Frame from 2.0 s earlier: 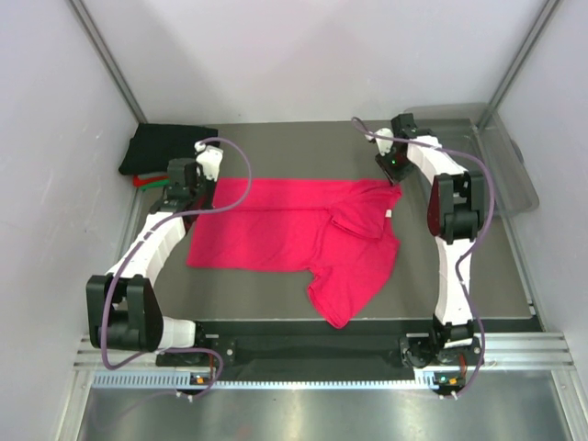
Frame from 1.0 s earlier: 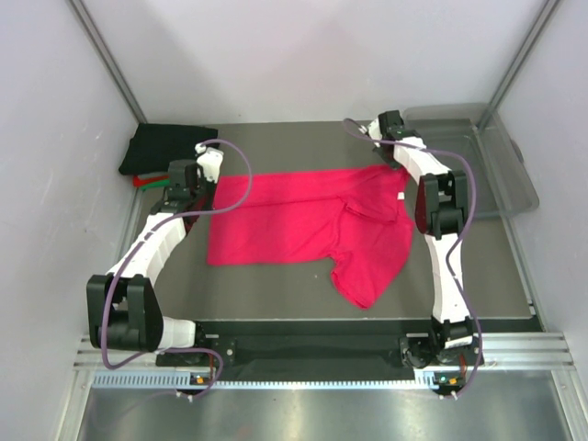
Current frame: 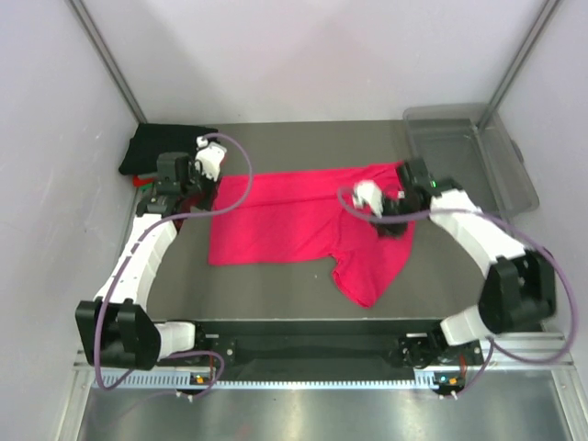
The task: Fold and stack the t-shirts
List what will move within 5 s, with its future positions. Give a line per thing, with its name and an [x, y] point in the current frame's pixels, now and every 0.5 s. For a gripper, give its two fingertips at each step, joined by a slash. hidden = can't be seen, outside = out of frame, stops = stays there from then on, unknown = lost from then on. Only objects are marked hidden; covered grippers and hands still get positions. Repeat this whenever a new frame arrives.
pink-red t-shirt: [322, 223] [322, 223] [322, 223] [322, 223] [322, 223] [322, 223] [322, 223] [322, 222] [319, 218] [317, 211] [317, 203]
robot's left gripper: [211, 191]/[217, 195] [211, 211]/[217, 214] [210, 212]/[216, 215] [209, 216]/[217, 220] [207, 232]/[214, 236] [208, 259]/[217, 266] [209, 259]/[222, 268] [214, 262]/[214, 262] [218, 257]/[218, 257] [216, 233]/[216, 233] [217, 215]/[217, 215]
robot's right gripper: [379, 236]/[381, 229] [382, 299]/[379, 291] [371, 311]/[367, 303] [366, 306]/[366, 306] [368, 292]/[368, 292] [374, 298]/[374, 298] [375, 300]/[375, 300] [377, 299]/[377, 299] [384, 254]/[384, 254] [384, 209]/[384, 209] [378, 166]/[378, 166]

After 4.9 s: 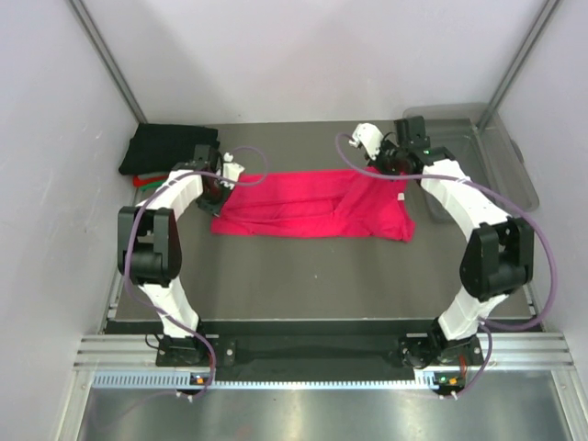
robot's left gripper: [217, 217]/[217, 217] [215, 206]/[215, 206] [213, 205]/[216, 206] [203, 192]/[214, 197] [219, 218]/[227, 222] [217, 220]/[224, 224] [194, 234]/[205, 240] [208, 216]/[223, 218] [212, 224]/[219, 224] [216, 228]/[217, 228] [210, 228]/[220, 228]
robot's right gripper: [379, 168]/[379, 168] [381, 153]/[381, 153] [374, 153]/[378, 150] [382, 168]/[387, 162] [393, 208]/[398, 203] [404, 216]/[408, 212] [407, 217]/[412, 212] [407, 219]/[412, 213] [406, 220]/[412, 214] stops

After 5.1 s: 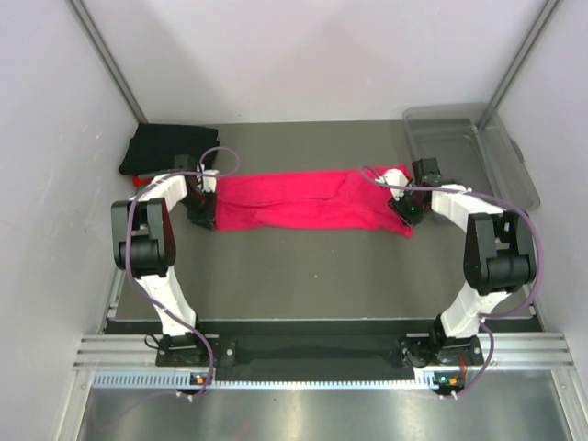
pink-red t-shirt: [315, 199] [312, 207] [306, 213] [305, 213] [303, 213] [302, 214] stops
robot's left gripper: [213, 229]/[216, 229] [207, 237]/[207, 237] [198, 243]/[198, 243] [195, 243]/[195, 243] [194, 243]/[194, 243] [191, 243]/[191, 243] [187, 243]/[187, 243] [178, 233]/[192, 237] [183, 242]/[193, 253] [198, 241]/[205, 254] [194, 236]/[199, 244]
robot's right gripper: [406, 223]/[411, 217] [407, 226]/[412, 220] [398, 225]/[404, 217] [400, 252]/[405, 244] [399, 252]/[403, 246] [404, 244]/[404, 244] [408, 241]/[408, 241] [409, 241]/[411, 238] [403, 241]/[405, 238] [395, 243]/[397, 239] [395, 249]/[396, 245]

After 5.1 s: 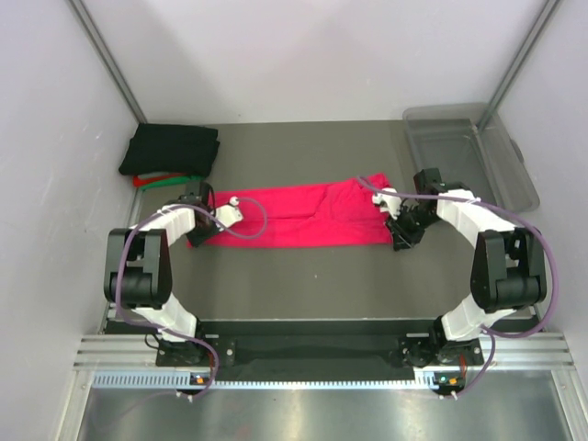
robot's left gripper: [196, 239]/[198, 243] [198, 257]/[198, 257] [199, 272]/[199, 272] [206, 276]/[206, 276] [219, 283]/[219, 283] [265, 289]/[265, 289] [326, 289]/[325, 297] [316, 210]/[321, 222] [251, 231]/[267, 231] [254, 276]/[264, 269] [258, 288]/[266, 283]
robot's right gripper: [395, 249]/[396, 246] [388, 211]/[392, 207] [378, 214]/[384, 209] [370, 214]/[372, 212] [357, 190]/[357, 190] [340, 157]/[340, 156] [319, 144]/[319, 144] [325, 133]/[343, 116] [342, 162]/[360, 156] [333, 277]/[345, 283] [324, 282]/[336, 288]

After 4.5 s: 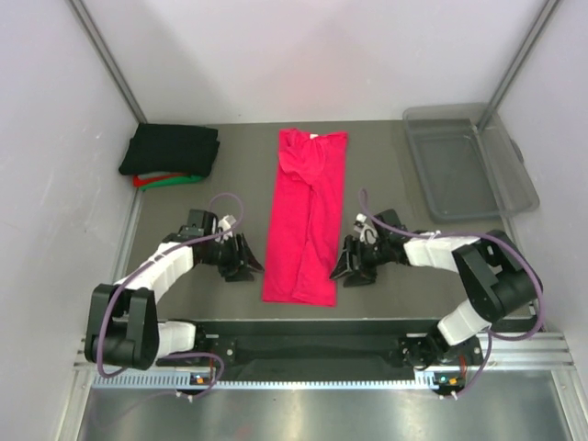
pink-red t-shirt: [305, 219] [305, 219] [306, 210] [307, 197] [308, 189] [309, 185] stops
robot's left gripper: [255, 277]/[264, 271] [258, 288]/[266, 284] [267, 290]/[267, 290] [272, 241]/[272, 241] [278, 198]/[278, 198] [280, 193]/[280, 193] [282, 181]/[282, 181] [276, 169]/[285, 169] [265, 206]/[283, 203] [267, 224]/[282, 218] [272, 227]/[283, 221]
robot's right gripper: [330, 278]/[343, 284] [324, 282]/[336, 288] [328, 292]/[330, 292] [330, 261]/[330, 261] [335, 210]/[335, 210] [335, 188]/[335, 188] [336, 186]/[336, 186] [335, 185]/[346, 186] [341, 215]/[353, 218] [336, 220]/[346, 224] [333, 221]/[341, 226]

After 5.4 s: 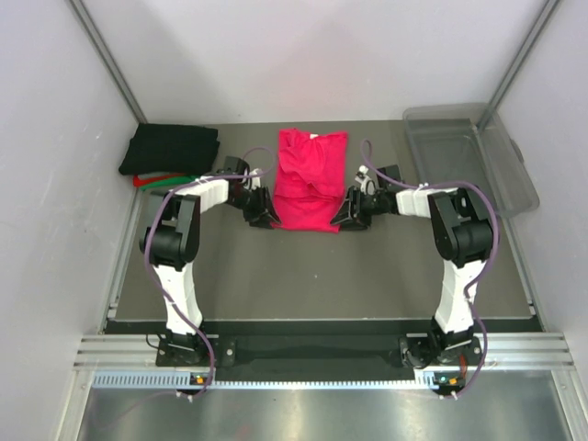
pink-red t-shirt: [310, 181] [313, 179] [316, 181] [318, 189] [319, 181] [319, 178] [319, 178] [319, 178] [319, 178] [310, 179] [252, 165]
robot's left gripper: [275, 227]/[281, 223] [278, 222]/[278, 222] [280, 201]/[280, 201] [281, 205]/[281, 205] [290, 160]/[290, 160] [265, 151]/[287, 152] [265, 173]/[282, 166] [281, 184]/[292, 174] [301, 188]/[303, 184] [289, 182]/[290, 182] [237, 157]/[238, 157]
robot's right gripper: [330, 224]/[337, 228] [333, 231]/[333, 231] [349, 208]/[349, 208] [354, 214]/[354, 214] [354, 169]/[354, 169] [350, 151]/[356, 155] [337, 167]/[341, 169] [329, 185]/[334, 187] [329, 188]/[334, 190] [355, 183]/[363, 175] [381, 231]/[391, 218]

